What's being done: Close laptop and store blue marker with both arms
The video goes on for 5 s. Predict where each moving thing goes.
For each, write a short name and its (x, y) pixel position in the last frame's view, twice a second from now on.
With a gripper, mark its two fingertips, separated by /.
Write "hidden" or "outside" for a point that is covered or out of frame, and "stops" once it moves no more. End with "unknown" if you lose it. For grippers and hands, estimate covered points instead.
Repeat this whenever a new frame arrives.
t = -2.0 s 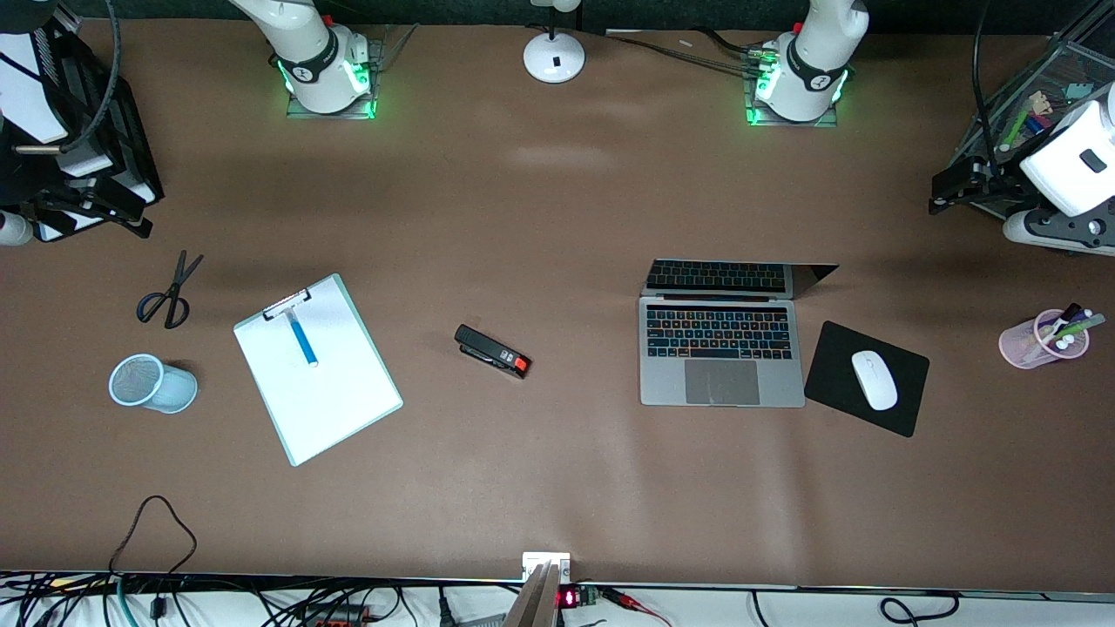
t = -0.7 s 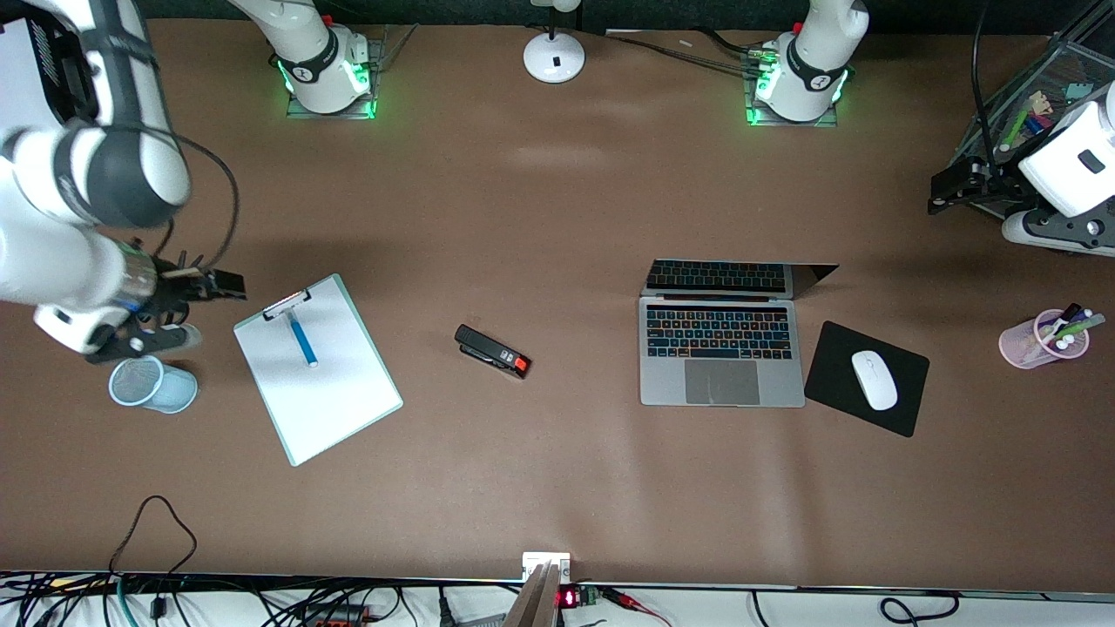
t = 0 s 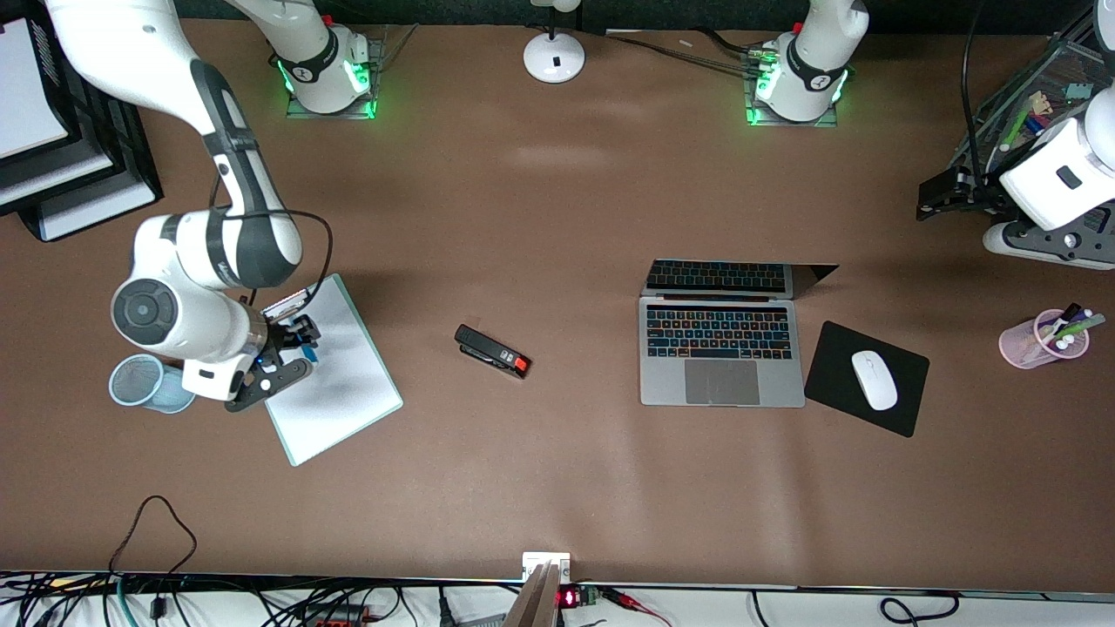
blue marker: (301, 336) (301, 336) (301, 336) (301, 336) (301, 336) (275, 344) (207, 362) (163, 363) (118, 364) (98, 361) (102, 358)
robot's left gripper: (920, 213)/(989, 224) (921, 214)/(950, 219) (835, 197)/(836, 197) (749, 218)/(750, 218) (721, 231)/(721, 231) (729, 248)/(730, 248) (730, 261)/(731, 261) (725, 284)/(725, 284) (738, 330)/(739, 330) (722, 358)/(722, 358) (719, 385)/(720, 385)
robot's right gripper: (280, 361)/(311, 343) (289, 372)/(314, 357) (299, 368)/(319, 356) (304, 369)/(320, 359) (308, 367)/(316, 362) (292, 384)/(300, 379) (245, 390)/(254, 384) (177, 390)/(185, 381) (132, 388)/(140, 378) (115, 370)/(122, 361) (133, 375)/(139, 365)

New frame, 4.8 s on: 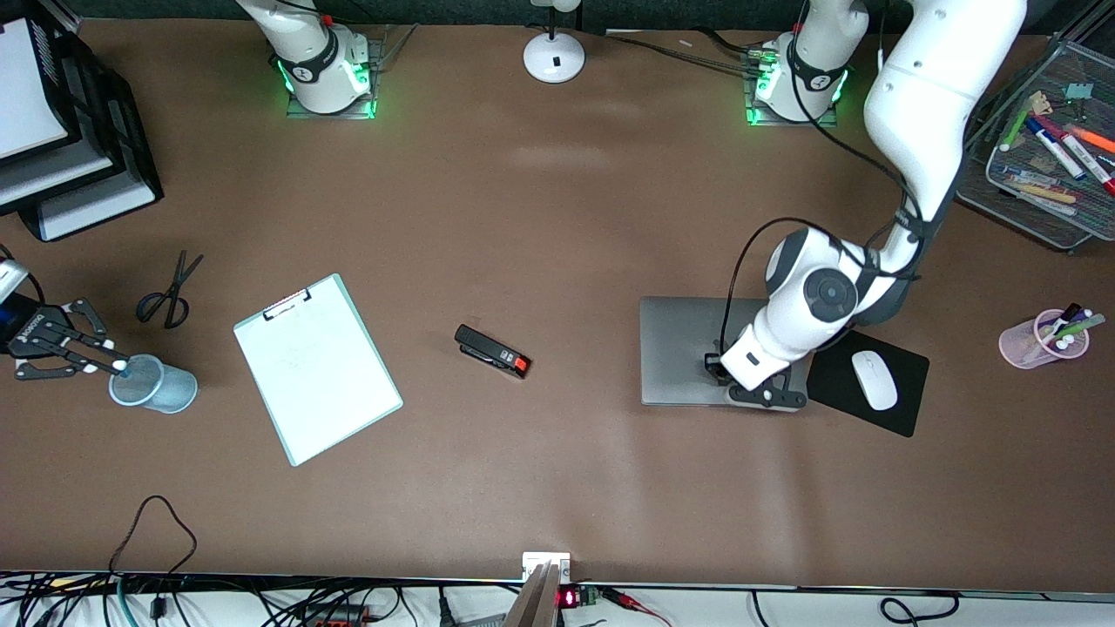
blue marker: (99, 357) (107, 359) (117, 371) (124, 381) (130, 389) stops
robot's left gripper: (720, 380)/(721, 380) (718, 387)/(718, 387) (729, 382)/(730, 382) (765, 335)/(766, 335) (772, 295)/(783, 296) (751, 278)/(805, 286) (773, 255)/(840, 269) (844, 215)/(916, 223) (931, 224)/(1004, 231) stops
robot's right gripper: (126, 372)/(133, 363) (134, 372)/(141, 363) (130, 375)/(143, 356) (95, 389)/(129, 340) (88, 399)/(122, 348) (87, 401)/(129, 352) (106, 372)/(153, 330) (114, 336)/(167, 304) (134, 288)/(193, 270) (129, 245)/(194, 237) (116, 215)/(182, 211)

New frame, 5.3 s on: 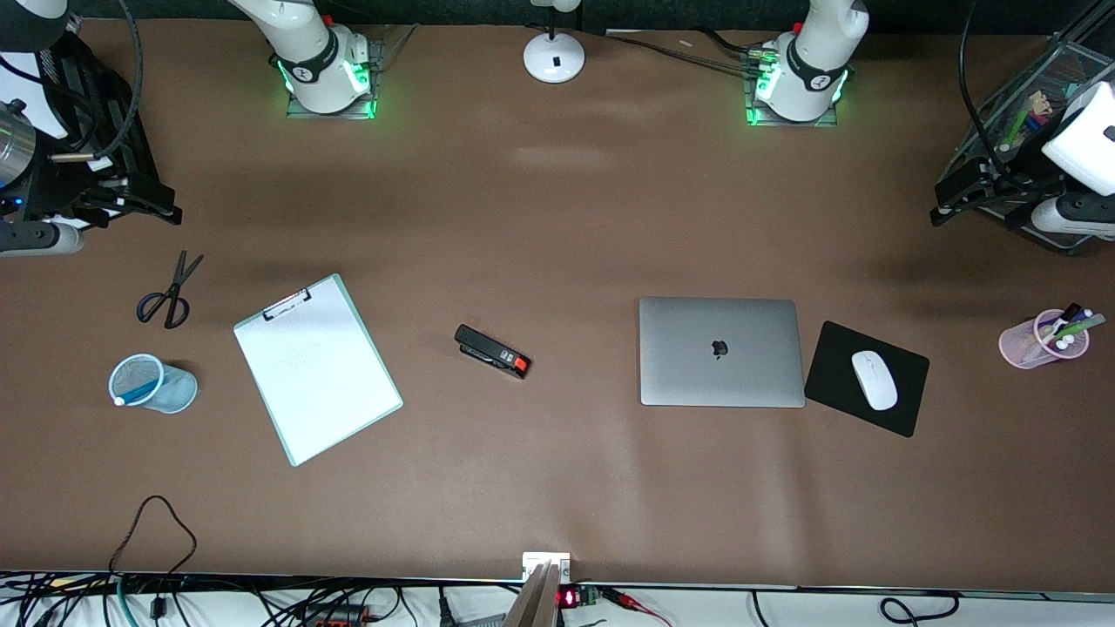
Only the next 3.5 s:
robot's left gripper: (935, 221)/(1004, 225) (931, 217)/(1000, 222) (933, 217)/(1002, 221) (949, 217)/(1018, 219) (914, 226)/(982, 233) stops

